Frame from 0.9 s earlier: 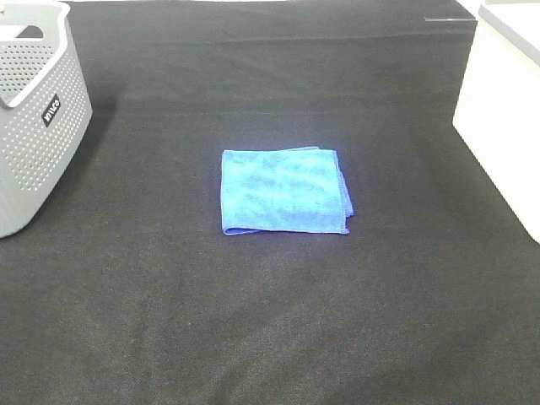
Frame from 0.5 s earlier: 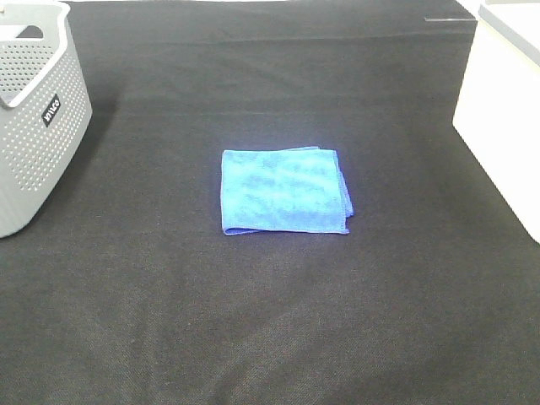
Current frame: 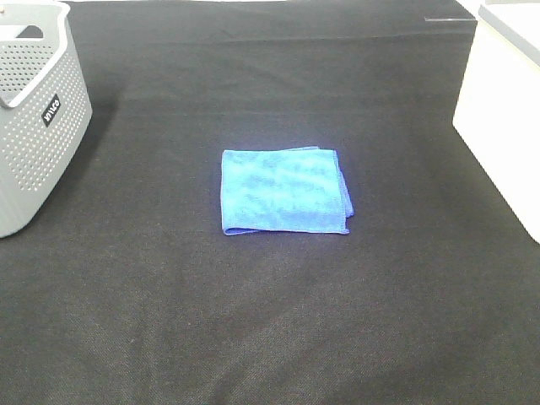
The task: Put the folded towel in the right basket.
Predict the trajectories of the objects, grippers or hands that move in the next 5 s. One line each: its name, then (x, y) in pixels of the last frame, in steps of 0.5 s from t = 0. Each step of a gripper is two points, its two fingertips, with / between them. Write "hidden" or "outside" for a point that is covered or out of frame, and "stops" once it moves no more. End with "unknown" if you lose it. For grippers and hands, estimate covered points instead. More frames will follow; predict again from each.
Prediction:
black robot gripper: outside outside outside outside outside outside outside (398, 43)/(479, 69) (361, 102)/(430, 126) (321, 166)/(376, 188) (290, 168)/(336, 186)

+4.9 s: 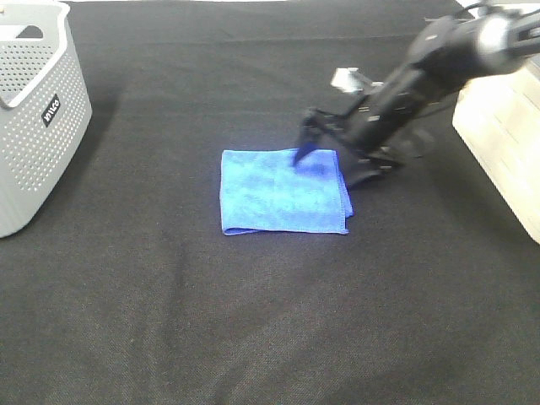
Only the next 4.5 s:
folded blue towel: (285, 191) (264, 186) (281, 86) (458, 2) hidden hidden hidden hidden hidden hidden
black robot gripper: (294, 165)/(347, 186) (263, 180)/(273, 182) (277, 63)/(285, 66) outside outside outside outside outside outside outside

